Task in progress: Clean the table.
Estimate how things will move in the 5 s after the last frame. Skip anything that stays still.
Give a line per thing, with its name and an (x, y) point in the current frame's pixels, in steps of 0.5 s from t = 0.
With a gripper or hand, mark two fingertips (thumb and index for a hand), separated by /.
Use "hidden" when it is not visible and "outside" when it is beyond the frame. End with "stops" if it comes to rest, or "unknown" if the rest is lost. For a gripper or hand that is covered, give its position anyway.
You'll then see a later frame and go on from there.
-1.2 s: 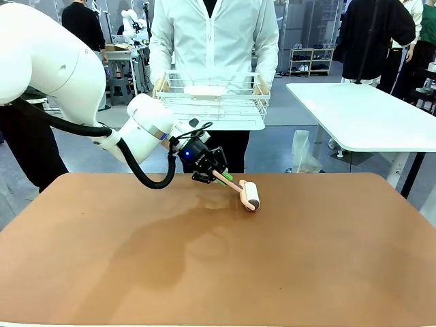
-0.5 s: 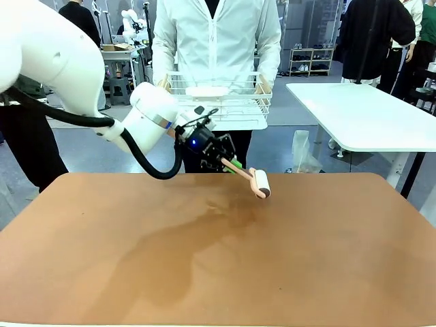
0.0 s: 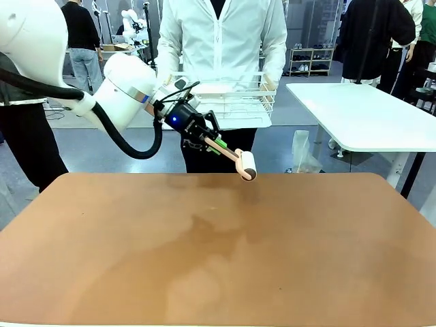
pink-handled lint roller: (238, 160) (173, 149) (109, 137) (82, 140) (77, 140) stops
white wire dish rack: (219, 102) (221, 103) (222, 103) (224, 104) (226, 104) (226, 106) (218, 124) (209, 152) (213, 180) (216, 190) (217, 191)
hand on the left: (174, 89)/(166, 99) (176, 90)/(167, 101) (177, 90)/(168, 104) (180, 90)/(169, 104) (182, 89)/(171, 104) (182, 93)/(171, 107) (173, 109)/(161, 121) (161, 134)/(146, 145) (156, 158)/(141, 171) (150, 160)/(141, 172) (160, 154)/(153, 162)
hand on the right: (262, 90)/(270, 103) (264, 90)/(272, 104) (267, 91)/(275, 105) (269, 90)/(277, 105) (271, 90)/(278, 105) (270, 95)/(278, 109) (266, 110)/(274, 123) (261, 131)/(270, 144) (266, 150)/(279, 164) (278, 159)/(290, 171) (283, 154)/(291, 163)
robot's left gripper: (225, 149)/(221, 153) (201, 140)/(197, 145) (109, 120)/(102, 122) (68, 122)/(61, 123) stops

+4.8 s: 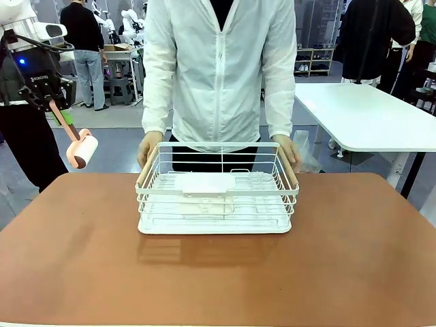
pink-handled lint roller: (77, 140) (77, 140) (77, 140) (77, 139) (82, 142) (96, 159) (99, 174) (97, 189) (97, 192) (95, 199) (91, 210)
hand on the left: (150, 156)/(142, 168) (175, 150)/(170, 153) (190, 152)/(186, 159) (175, 150)/(170, 157) (155, 145)/(150, 153) (159, 146)/(153, 154) (169, 145)/(164, 153) (182, 146)/(176, 155) (177, 146)/(172, 154) (173, 145)/(169, 153) (172, 145)/(168, 153)
hand on the right: (290, 157)/(298, 169) (273, 149)/(280, 154) (261, 154)/(264, 161) (247, 154)/(249, 163) (213, 148)/(216, 157) (236, 146)/(238, 152) (236, 151)/(238, 161) (247, 148)/(249, 156) (242, 147)/(243, 157) (238, 147)/(240, 158) (238, 148)/(239, 159)
robot's left gripper: (69, 123)/(62, 124) (69, 123)/(62, 124) (69, 123)/(62, 124) (70, 122)/(62, 124) (75, 125)/(69, 128) (88, 144)/(84, 149) (90, 161)/(86, 166) (89, 175)/(86, 181) (92, 171)/(81, 186) (88, 166)/(70, 187) (79, 159)/(57, 180)

